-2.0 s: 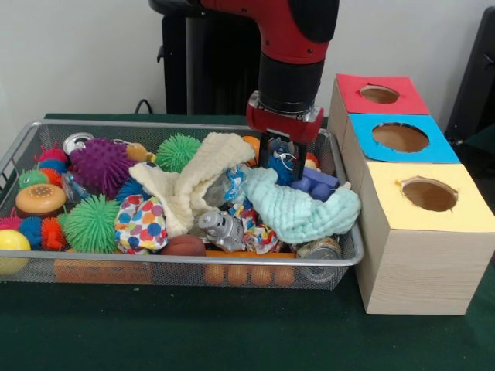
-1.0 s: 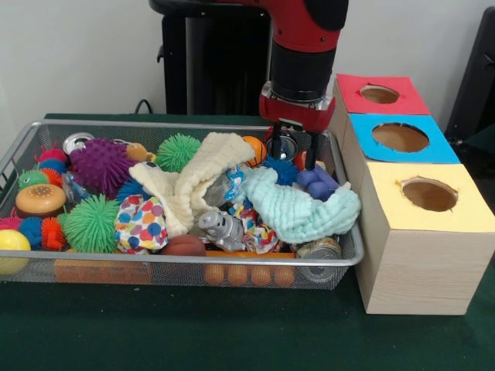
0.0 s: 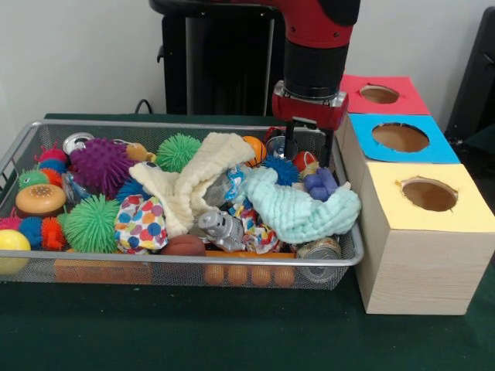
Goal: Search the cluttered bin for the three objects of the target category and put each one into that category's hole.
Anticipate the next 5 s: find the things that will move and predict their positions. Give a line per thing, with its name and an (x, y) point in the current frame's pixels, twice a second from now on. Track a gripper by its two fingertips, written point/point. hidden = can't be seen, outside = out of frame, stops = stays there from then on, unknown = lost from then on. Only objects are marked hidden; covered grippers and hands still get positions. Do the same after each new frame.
yellow plush duck: (310, 172) (310, 172) (310, 172) (307, 177) (306, 178) (306, 178) (306, 176) (308, 154) (323, 124) (334, 114) (350, 79)
gripper: (315, 163)/(290, 157) (322, 153)/(296, 147) (321, 158)/(297, 153) (311, 176)/(288, 170) (310, 181)/(286, 175) (305, 178)/(304, 178) (303, 176)/(303, 176) (311, 145)/(311, 145) (328, 114)/(328, 114) (341, 102)/(341, 102) (357, 67)/(357, 67)

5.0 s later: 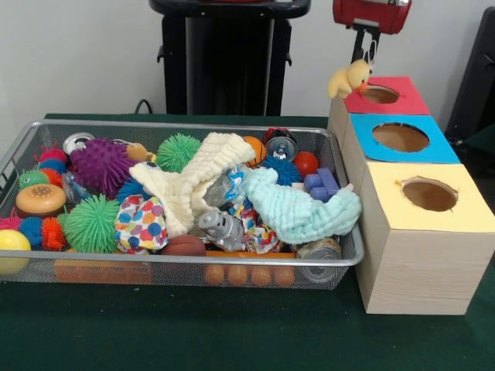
yellow plush duck: (350, 79) (356, 59) (362, 48) (377, 46) (367, 61) (364, 66) (364, 68) (365, 66) hidden hidden hidden
gripper: (355, 71)/(355, 71) (361, 51)/(361, 51) (366, 41)/(366, 41) (386, 36)/(386, 36) (377, 52)/(377, 52) (368, 65)/(368, 65) (372, 74)/(372, 74) (373, 74)/(373, 74) (383, 43)/(383, 43) (396, 25)/(396, 25) (405, 22)/(405, 22)

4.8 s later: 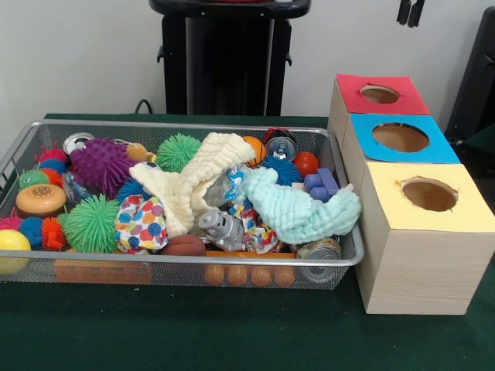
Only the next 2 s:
gripper: (402, 23)/(402, 23) (407, 22)/(407, 22) (405, 23)/(405, 23) (400, 28)/(400, 28) (390, 51)/(390, 51)

